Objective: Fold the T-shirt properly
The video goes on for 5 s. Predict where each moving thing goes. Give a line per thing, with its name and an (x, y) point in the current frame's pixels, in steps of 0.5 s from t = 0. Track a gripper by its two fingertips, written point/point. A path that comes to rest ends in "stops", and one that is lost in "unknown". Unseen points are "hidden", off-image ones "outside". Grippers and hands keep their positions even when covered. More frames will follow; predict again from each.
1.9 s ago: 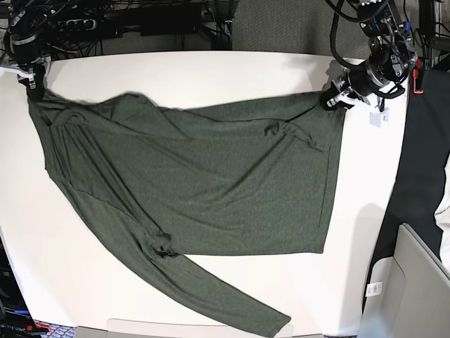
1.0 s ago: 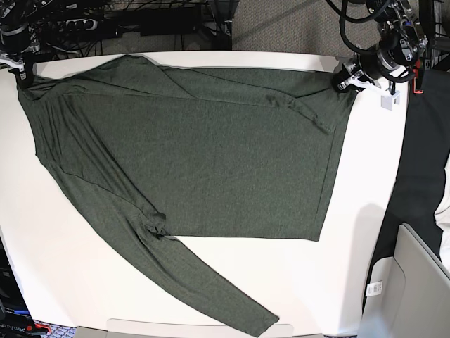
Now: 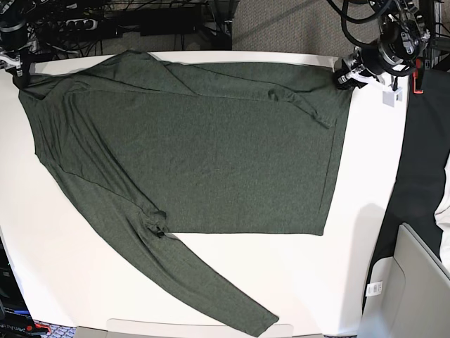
robot's left gripper: (341, 81)/(337, 84) (345, 83)/(338, 87) (356, 115)/(350, 118) (353, 161)/(346, 166) (352, 193)/(346, 200) (337, 212)/(329, 218) (328, 211)/(319, 216) (337, 215)/(328, 220) (335, 214)/(326, 219) (321, 212)/(312, 216) (316, 211)/(315, 211)
robot's right gripper: (28, 84)/(27, 78) (20, 64)/(18, 58) (4, 82)/(2, 76) (10, 124)/(5, 118) (23, 178)/(17, 173) (51, 210)/(42, 207) (58, 228)/(49, 225) (66, 233)/(57, 230) (66, 232)/(57, 229) (71, 232)/(62, 229) (71, 232)/(62, 229)

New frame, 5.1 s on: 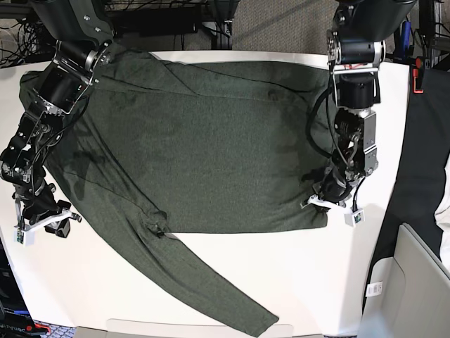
dark green long-sleeve T-shirt: (189, 161) (189, 159) (188, 159) (188, 158) (189, 158) (189, 157) (184, 148) (179, 139) stops
robot's left gripper: (318, 208)/(317, 209) (317, 204)/(316, 205) (317, 197)/(316, 198) (316, 197)/(315, 198) (316, 201)/(316, 202) (317, 202)/(316, 203) (318, 198)/(318, 198) (346, 183)/(345, 183) (343, 169)/(342, 170) (354, 160)/(344, 166) (358, 167)/(349, 172)
robot's right gripper: (70, 231)/(61, 228) (68, 212)/(59, 209) (76, 210)/(56, 205) (94, 206)/(71, 202) (91, 204)/(83, 203) (97, 199)/(95, 198) (72, 198)/(71, 198) (36, 176)/(34, 176) (38, 173)/(37, 173) (47, 191)/(36, 187) (82, 237)/(69, 236)

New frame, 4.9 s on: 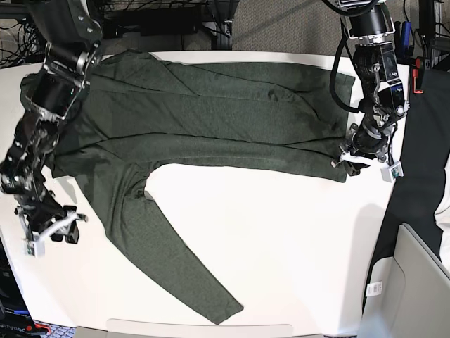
dark green long-sleeve T-shirt: (179, 137) (179, 137) (179, 137) (179, 137) (179, 137) (179, 137) (179, 137) (179, 137) (179, 136) (180, 131) (182, 128)
robot's right gripper: (78, 234)/(65, 232) (101, 230)/(81, 227) (112, 217)/(90, 214) (113, 213)/(104, 212) (109, 219)/(107, 218) (96, 228)/(78, 224) (122, 222)/(100, 222) (128, 215)/(106, 215) (121, 211)/(119, 211) (118, 202)/(116, 202) (147, 167)/(146, 167)

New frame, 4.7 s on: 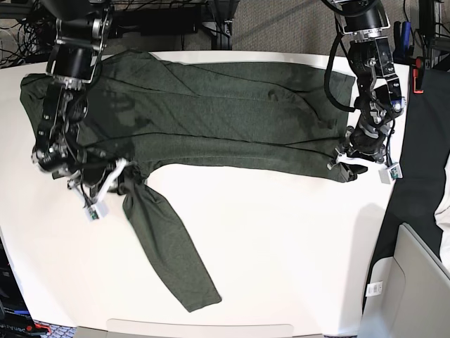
dark green long-sleeve T-shirt: (181, 129) (183, 127) (185, 125) (186, 124) (186, 123) (186, 123) (186, 123) (186, 123) (186, 122) (186, 121) (187, 116)
robot's left gripper: (355, 171)/(346, 177) (354, 171)/(344, 177) (354, 171)/(344, 176) (353, 169)/(343, 175) (352, 166)/(343, 172) (351, 167)/(342, 172) (351, 161)/(341, 166) stops
robot's right gripper: (130, 188)/(129, 189) (163, 151)/(161, 152) (140, 140)/(138, 142) (135, 125)/(134, 127) (123, 123)/(121, 125) (141, 150)/(113, 175) (169, 201)/(138, 217) (180, 213)/(150, 225) (187, 209)/(158, 217) (191, 199)/(190, 200) (215, 197)/(213, 198)

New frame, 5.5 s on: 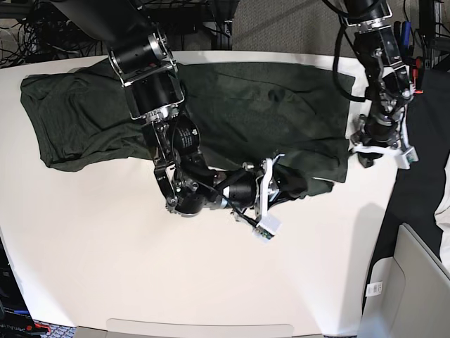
robot's left gripper: (367, 158)/(358, 165) (375, 157)/(366, 163) (374, 157)/(366, 163) (360, 131)/(349, 140) (358, 134)/(345, 144) (353, 137)/(339, 145) (344, 126)/(329, 130) (320, 128)/(305, 131) (312, 130)/(310, 130) (329, 130)/(324, 133) (348, 128)/(336, 136)
robot's right gripper: (300, 183)/(299, 185) (292, 163)/(282, 178) (254, 181)/(240, 196) (224, 170)/(210, 186) (214, 159)/(201, 176) (208, 150)/(195, 168) (205, 151)/(191, 168) (205, 144)/(192, 161) (182, 141)/(168, 158) (167, 151)/(152, 166) (134, 159)/(118, 172)

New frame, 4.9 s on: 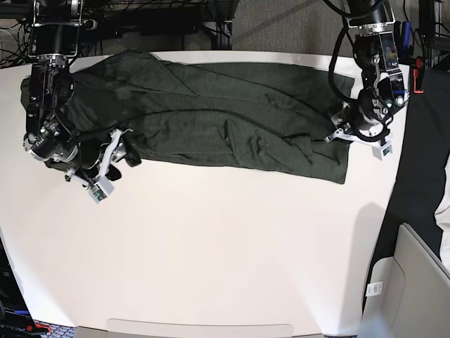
robot's left gripper: (346, 128)/(336, 135) (353, 143)/(337, 153) (349, 171)/(333, 181) (347, 168)/(332, 178) (332, 174)/(315, 181) (324, 174)/(322, 175) (332, 168)/(330, 169) (342, 155)/(340, 155) (341, 149)/(337, 150) (334, 148)/(331, 149) (334, 147)/(330, 148)
robot's right gripper: (139, 157)/(122, 169) (124, 163)/(107, 175) (84, 169)/(66, 177) (68, 165)/(50, 172) (67, 165)/(49, 173) (67, 165)/(49, 172) (68, 165)/(50, 172) (67, 165)/(49, 172) (54, 165)/(35, 171) (59, 187)/(43, 200) (74, 179)/(61, 196)

